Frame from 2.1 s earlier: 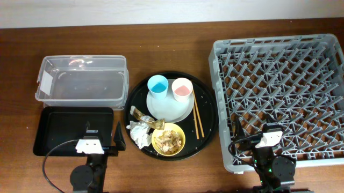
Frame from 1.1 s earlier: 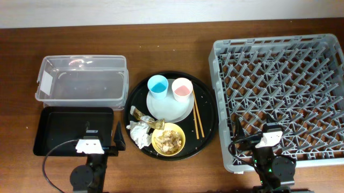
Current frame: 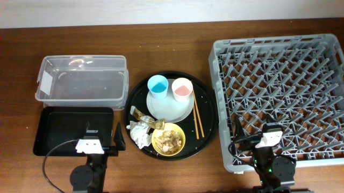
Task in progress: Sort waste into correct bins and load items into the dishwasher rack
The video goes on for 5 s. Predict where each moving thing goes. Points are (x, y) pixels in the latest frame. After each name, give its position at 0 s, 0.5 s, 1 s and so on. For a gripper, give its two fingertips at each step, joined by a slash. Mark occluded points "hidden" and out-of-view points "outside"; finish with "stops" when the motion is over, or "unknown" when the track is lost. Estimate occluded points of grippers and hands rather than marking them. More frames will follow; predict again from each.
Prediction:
crumpled white napkin: (140, 133) (140, 133) (140, 133) (140, 133) (140, 133) (129, 120) (115, 104) (101, 87) stops
gold wrapper: (147, 118) (147, 118) (147, 118) (147, 118) (147, 118) (147, 118) (147, 118) (147, 118) (147, 118) (147, 118) (147, 111)
robot's left gripper: (90, 122)/(119, 123) (95, 125)/(123, 127) (97, 117)/(123, 119) (111, 137)/(128, 136) (129, 133)/(148, 134) (135, 134)/(139, 134) (119, 105)/(120, 105) (81, 84)/(102, 77) (107, 113)/(121, 105) (141, 127)/(152, 115) (147, 123)/(149, 121)

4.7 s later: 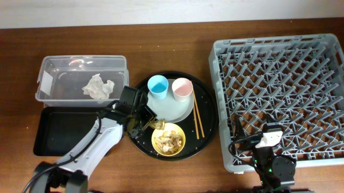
gold wrapper: (147, 118) (148, 105) (109, 80) (107, 76) stops
yellow bowl: (168, 139) (168, 139) (168, 139) (168, 139) (168, 139) (165, 138) (154, 130) stops
food scraps: (169, 142) (169, 142) (169, 142) (169, 142) (169, 142) (166, 140) (154, 132) stops
blue cup: (158, 87) (158, 87) (158, 87) (158, 87) (158, 87) (161, 86) (172, 83) stops
pink cup: (182, 89) (182, 89) (182, 89) (182, 89) (182, 89) (184, 90) (192, 94) stops
pale grey plate: (170, 101) (170, 101) (170, 101) (170, 101) (170, 101) (171, 101) (177, 101) stops
wooden chopstick: (195, 112) (195, 112) (195, 112) (195, 112) (195, 112) (195, 114) (195, 120) stops
wooden chopstick: (198, 111) (198, 111) (198, 111) (198, 111) (198, 111) (198, 113) (198, 120) stops
robot's left gripper: (143, 128)/(154, 116) (152, 121)/(152, 121) (98, 78)/(99, 76) (107, 94)/(121, 84) (143, 132)/(161, 132) (153, 136)/(154, 135) (129, 131)/(142, 132) (169, 126)/(169, 126) (170, 132)/(175, 133) (163, 133)/(174, 134) (163, 133)/(175, 135)

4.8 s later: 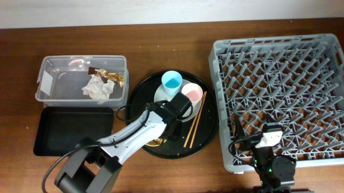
yellow bowl: (154, 130) (154, 130) (153, 130) (112, 123) (80, 123) (75, 119) (74, 113) (70, 110) (69, 107) (70, 107) (78, 104)
food scraps: (154, 132) (154, 132) (154, 132) (112, 126) (78, 128) (73, 128) (74, 129) (70, 133) stops
robot's left gripper: (162, 133)/(174, 135) (168, 131)/(174, 132) (171, 132)/(171, 132) (146, 119)/(146, 119) (76, 115)/(76, 115) (81, 112)/(81, 112) (69, 107)/(69, 107) (64, 108)/(64, 108) stops

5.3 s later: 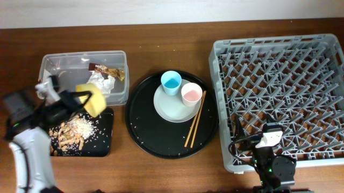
yellow bowl: (91, 100) (145, 121) (156, 130) stops
blue cup: (171, 83) (171, 83) (171, 83) (171, 83) (171, 83) (171, 83) (171, 83) (171, 83) (171, 84) (174, 86) (181, 86)
robot's left gripper: (92, 93)/(92, 93) (158, 118)/(158, 118) (160, 129)/(175, 129) (140, 107)/(168, 104) (140, 107)/(168, 104) (140, 107)/(168, 104) (141, 103)/(169, 100) (159, 78)/(171, 77) (159, 87)/(167, 84) (158, 73)/(158, 73) (171, 80)/(171, 80)
robot's right gripper: (238, 119)/(265, 115) (238, 119)/(265, 115) (238, 119)/(265, 115) (238, 119)/(265, 115) (238, 119)/(265, 115) (238, 119)/(265, 115) (240, 123)/(270, 116) (241, 113)/(270, 109) (241, 113)/(271, 109) (243, 106)/(274, 101) (211, 108)/(218, 81)

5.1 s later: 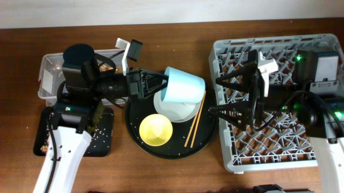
blue cup: (183, 86) (202, 83) (216, 72) (228, 67) (234, 74) (233, 81) (233, 81) (233, 81) hidden hidden hidden
pink cup: (191, 94) hidden hidden (191, 94) (191, 94) (191, 94) (192, 93) (191, 91) (185, 89) (182, 87) (183, 87)
robot's left gripper: (173, 81)/(173, 81) (189, 88)/(189, 88) (180, 89)/(188, 93) (142, 90)/(163, 83) (136, 95)/(158, 86) (136, 93)/(158, 84) (178, 88)/(187, 87) (183, 93)/(183, 93) (158, 73)/(158, 73) (173, 82)/(173, 82) (177, 85)/(177, 85)
robot's right gripper: (211, 110)/(216, 82) (204, 110)/(205, 91) (203, 102)/(206, 86) (233, 68)/(247, 66) (231, 78)/(244, 76) (227, 80)/(248, 78) (244, 82)/(271, 79) (243, 81)/(270, 78) (208, 96)/(224, 74) (190, 111)/(194, 84) (187, 99)/(189, 83)

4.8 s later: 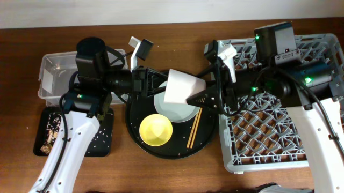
pink cup: (184, 88) (185, 84) (211, 78) (251, 72) (266, 72) hidden hidden hidden (261, 79) stops
robot's left gripper: (177, 85)/(177, 85) (183, 91)/(183, 93) (148, 78)/(161, 72) (133, 83)/(154, 73) stops
robot's right gripper: (188, 101)/(190, 84) (187, 96)/(189, 79) (220, 79)/(232, 72) (271, 68)/(288, 71) (261, 69)/(277, 72) (250, 75)/(268, 79) (198, 102)/(201, 102) (195, 122)/(200, 123) (198, 127)/(200, 127) stops

